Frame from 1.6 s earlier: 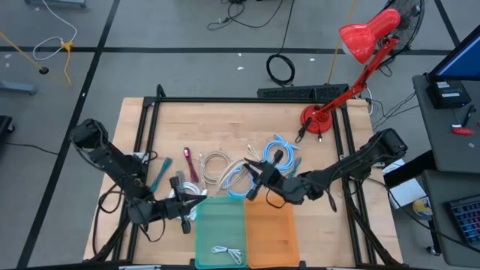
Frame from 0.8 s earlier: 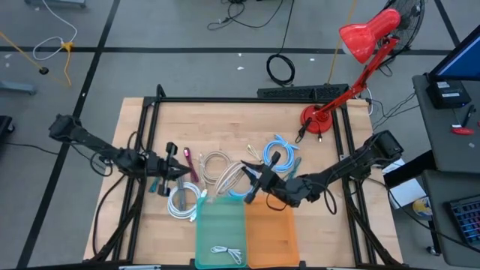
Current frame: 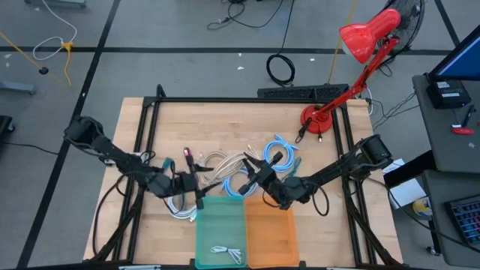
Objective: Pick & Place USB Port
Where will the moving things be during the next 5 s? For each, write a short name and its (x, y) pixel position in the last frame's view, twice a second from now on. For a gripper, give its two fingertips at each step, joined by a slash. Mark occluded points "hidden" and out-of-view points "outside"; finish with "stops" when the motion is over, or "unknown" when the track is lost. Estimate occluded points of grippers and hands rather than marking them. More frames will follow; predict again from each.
beige coiled cable: (226, 169) (224, 167) (223, 165) (212, 170) (191, 196) (182, 219) (199, 212) (206, 204) (210, 187) (216, 179) (225, 176)
robot's left gripper: (218, 169)/(221, 181) (217, 170)/(220, 181) (218, 164)/(220, 171) (209, 173)/(210, 175) (190, 198)/(190, 201) (177, 221)/(175, 224) (195, 213)/(194, 216) (200, 205)/(199, 208) (204, 191)/(204, 194) (207, 183)/(207, 186) (211, 181)/(211, 184)
robot's right gripper: (242, 155)/(243, 154) (241, 152)/(242, 151) (241, 152)/(242, 151) (237, 163)/(241, 158) (231, 176)/(234, 169) (232, 211)/(229, 203) (232, 213)/(227, 201) (229, 219)/(222, 202) (218, 201)/(220, 185) (223, 175)/(228, 167) (236, 161)/(236, 160)

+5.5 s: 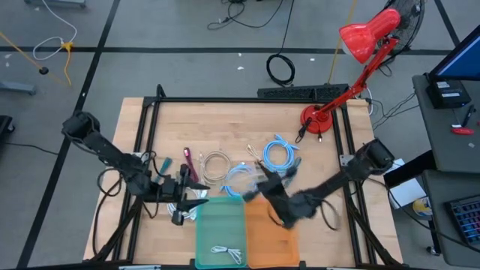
beige coiled cable: (241, 177) (253, 206) (239, 169) (245, 169) (257, 182) (263, 204) (265, 233) (269, 241) (272, 241) stops
robot's left gripper: (208, 188)/(207, 200) (195, 192)/(193, 203) (195, 192)/(194, 200) (192, 198)/(190, 206) stops
robot's right gripper: (257, 163)/(257, 163) (263, 189)/(263, 189) (246, 148)/(246, 148) (234, 128)/(234, 128) (269, 157)/(269, 157) (279, 207)/(279, 207) (273, 232)/(273, 232) (280, 236)/(280, 235) (284, 236)/(284, 236) (283, 233)/(283, 233) (284, 232)/(284, 232)

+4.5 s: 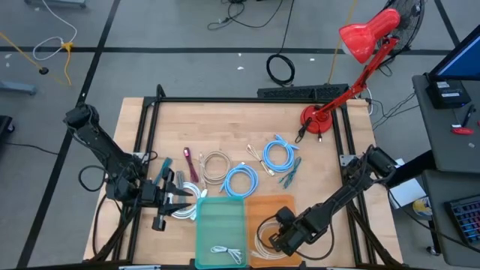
robot's right gripper: (283, 233)/(283, 233) (284, 232)/(284, 232) (286, 233)/(287, 232) (281, 235)/(282, 234) (282, 234)/(285, 231) (276, 233)/(282, 227) (282, 228)/(284, 226) (281, 226)/(282, 224) (282, 229)/(283, 227) (283, 225)/(285, 223) (255, 217)/(256, 215)

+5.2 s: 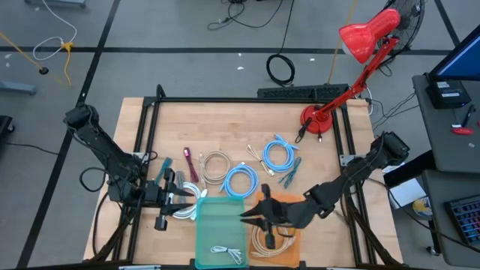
robot's left gripper: (193, 196)/(192, 204) (193, 196)/(192, 204) (194, 195)/(193, 203) (199, 182)/(200, 190) (200, 185)/(201, 193) (200, 185)/(201, 193) (200, 185)/(201, 193) (200, 185)/(201, 193) (200, 186)/(201, 194) (207, 196)/(206, 204) (214, 186)/(214, 195)
robot's right gripper: (240, 221)/(240, 217) (236, 219)/(236, 215) (236, 215)/(235, 212) (234, 163)/(235, 159) (231, 169)/(232, 165) (230, 168)/(232, 164) (229, 170)/(233, 162) (228, 179)/(229, 176) (227, 185)/(227, 183) (227, 185)/(228, 183) (228, 189)/(228, 183)

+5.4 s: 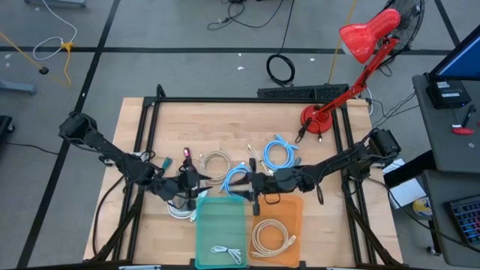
robot's left gripper: (212, 179)/(213, 187) (211, 183)/(211, 184) (211, 182)/(211, 183) (210, 182)/(210, 183) (210, 183)/(210, 184) (210, 188)/(210, 189) (209, 190)/(209, 191) (208, 180)/(208, 181) (207, 163)/(207, 164) (206, 156)/(206, 157) (206, 150)/(206, 151)
robot's right gripper: (228, 194)/(228, 189) (234, 215)/(234, 214) (230, 187)/(230, 187) (251, 159)/(251, 159) (250, 166)/(250, 166) (250, 165)/(250, 165) (247, 174)/(247, 174) (247, 167)/(247, 166) (245, 154)/(249, 148) (241, 140)/(246, 133) (235, 135)/(239, 129)

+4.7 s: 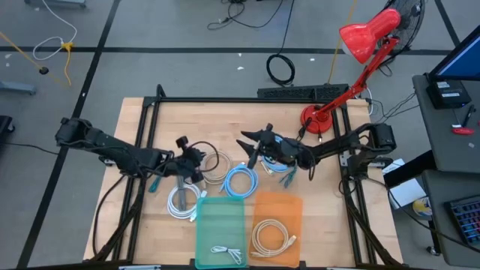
robot's left gripper: (206, 152)/(206, 154) (205, 148)/(206, 149) (198, 146)/(198, 147) (194, 154)/(195, 155) (183, 151)/(184, 151) (161, 156)/(168, 162) (161, 158)/(170, 165) (162, 166)/(171, 172) (163, 170)/(171, 177) (163, 169)/(170, 175) (166, 171)/(167, 172)
robot's right gripper: (236, 139)/(240, 132) (231, 133)/(235, 126) (231, 134)/(235, 127) (228, 157)/(231, 151) (225, 162)/(228, 155) (224, 162)/(227, 155) (224, 162)/(227, 155) (224, 166)/(226, 158) stops

